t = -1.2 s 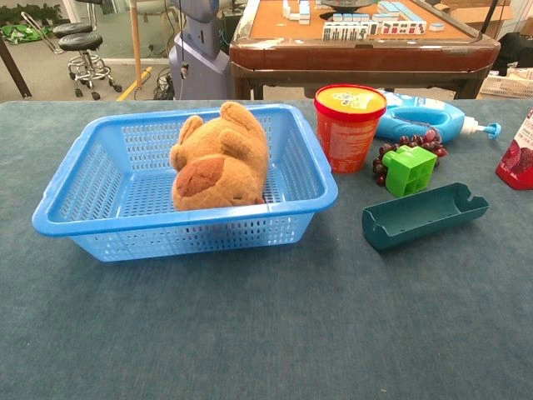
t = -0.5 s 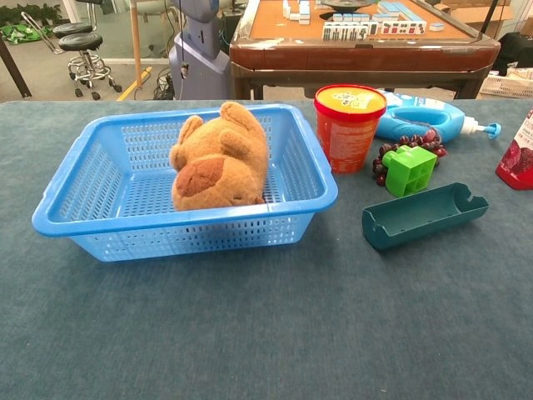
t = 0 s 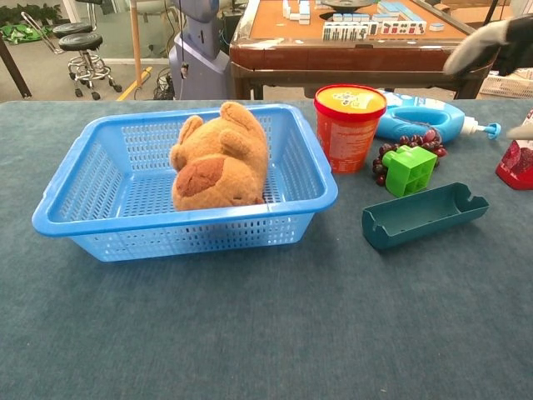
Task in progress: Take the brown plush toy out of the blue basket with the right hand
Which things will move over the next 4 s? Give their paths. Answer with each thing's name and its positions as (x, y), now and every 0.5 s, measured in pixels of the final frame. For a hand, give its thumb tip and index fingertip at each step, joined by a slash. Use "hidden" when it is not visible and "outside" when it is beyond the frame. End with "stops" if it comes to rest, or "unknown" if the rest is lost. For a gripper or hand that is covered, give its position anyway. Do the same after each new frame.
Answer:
brown plush toy: (221, 161) (221, 161) (220, 161) (221, 162) (209, 142) (293, 74) (441, 96) (517, 133) (504, 146)
right robot hand: (508, 134)/(447, 71) (333, 145)/(269, 84) (268, 170)/(196, 112) (258, 183)/(190, 140) (241, 152)/(186, 106) (334, 87)/(279, 21) (475, 111)/(434, 41) outside (527, 153)/(485, 76)

